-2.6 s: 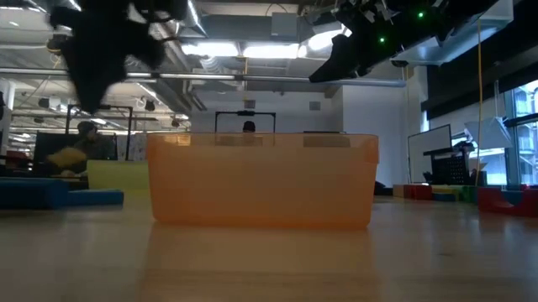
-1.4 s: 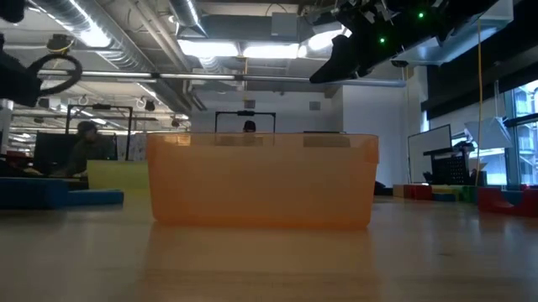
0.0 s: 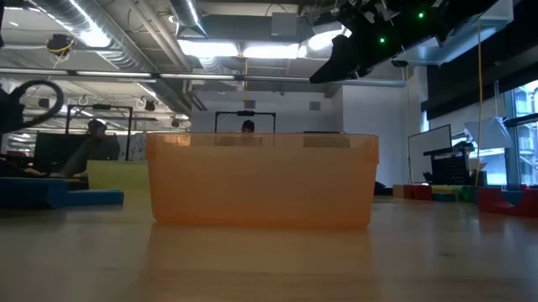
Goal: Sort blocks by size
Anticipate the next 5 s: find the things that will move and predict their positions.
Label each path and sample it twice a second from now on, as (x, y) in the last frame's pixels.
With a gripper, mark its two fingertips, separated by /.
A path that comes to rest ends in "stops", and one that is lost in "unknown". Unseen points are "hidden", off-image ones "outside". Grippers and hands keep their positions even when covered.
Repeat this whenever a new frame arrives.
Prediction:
red rectangular block: hidden hidden (110, 103) (152, 107) (205, 111) (247, 115) hidden hidden hidden hidden hidden
robot's left gripper: outside outside (57, 102)/(54, 101) (192, 95)/(190, 95) (241, 91)/(241, 91) (243, 130)/(243, 130) (236, 169)/(236, 169) (237, 170)/(237, 171) (236, 170)/(237, 171) (235, 153)/(237, 155) (227, 111)/(229, 112)

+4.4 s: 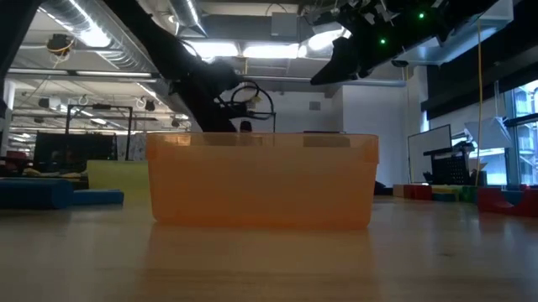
blue arch block: (17, 190) (17, 190) (17, 190) (17, 190) (17, 190) (17, 190) (17, 190) (17, 190) (17, 190) (8, 183) (7, 151)
robot's left gripper: (236, 160)/(238, 162) (231, 118)/(233, 119) (195, 99)/(194, 97) (126, 98)/(122, 94) (81, 86)/(68, 79) (36, 91)/(12, 85) outside outside outside outside outside

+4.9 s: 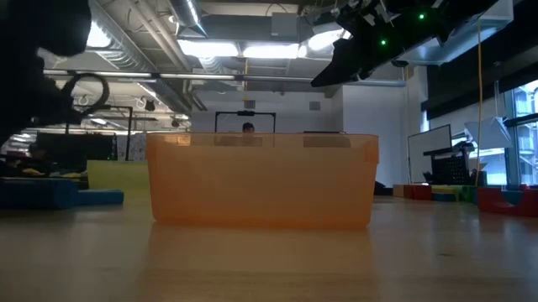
blue arch block: (0, 162) (35, 106) (167, 77) (232, 70) (243, 116) hidden hidden hidden hidden hidden hidden
robot's left gripper: outside (44, 111)/(42, 111) (179, 76)/(179, 75) (230, 74)/(230, 74) (240, 117)/(240, 117) (241, 154)/(241, 155) (235, 159)/(238, 160) (237, 139)/(241, 140) (232, 104)/(235, 103) (228, 85)/(229, 84) (223, 92)/(224, 91)
robot's right gripper: (312, 86)/(316, 86) (312, 85)/(316, 85) (313, 86)/(316, 86) (313, 86)/(316, 86) (313, 86)/(316, 86) (313, 86)/(316, 86) (313, 86)/(316, 86) (313, 88)/(317, 88) (318, 93)/(322, 92) (330, 96)/(335, 95) (392, 113)/(394, 118)

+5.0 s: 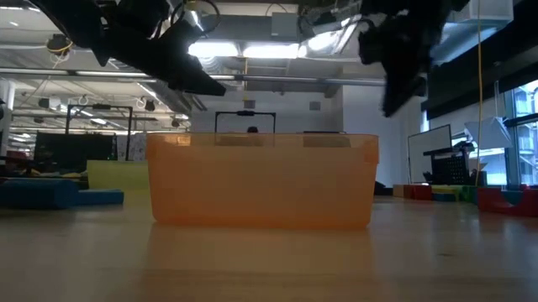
red arch block: (510, 202) (510, 202) (510, 202) (510, 202) (508, 202) (494, 196) (463, 182) (402, 150) (338, 130) (309, 133) (285, 143)
robot's right gripper: (392, 113)/(394, 118) (443, 134)/(443, 140) (494, 159)/(473, 159) (501, 191)/(483, 187) (502, 202)/(488, 197) (493, 199)/(487, 198) (458, 175)/(454, 175) (400, 144)/(399, 144) (338, 119)/(340, 120) (305, 118)/(307, 118) (292, 141)/(295, 141)

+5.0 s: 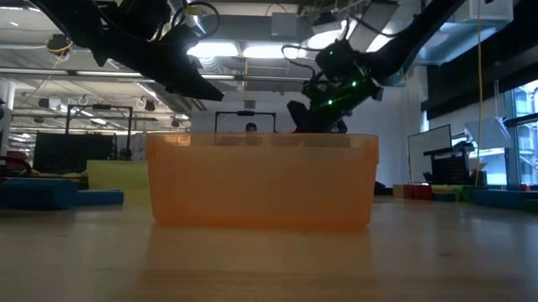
red rectangular block: (418, 192) (418, 192) (418, 192) (418, 192) (418, 192) (418, 192) (418, 192) (418, 192) (418, 192) (418, 193) (390, 178)
robot's right gripper: (292, 141)/(295, 141) (292, 156)/(294, 156) (290, 149)/(298, 149) (334, 133)/(341, 131) (386, 151)/(395, 148) (408, 171)/(426, 166) (411, 179)/(428, 175) (410, 185)/(427, 182) (410, 193)/(427, 191) (412, 193)/(422, 191) (401, 173)/(411, 172)

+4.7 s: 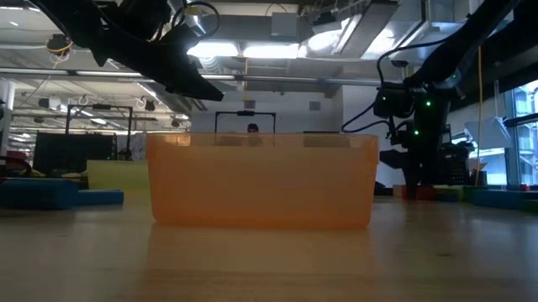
red rectangular block: (419, 193) (371, 169) (323, 145) hidden hidden hidden hidden hidden hidden hidden hidden
robot's right gripper: (412, 192)/(423, 190) (379, 159)/(388, 160) (317, 133)/(325, 137) (285, 138)/(293, 142) (277, 153)/(285, 156) (278, 156)/(289, 160) (309, 123)/(322, 124) (366, 139)/(381, 135) (388, 167)/(404, 164) (389, 176)/(407, 174) (388, 193)/(405, 190)

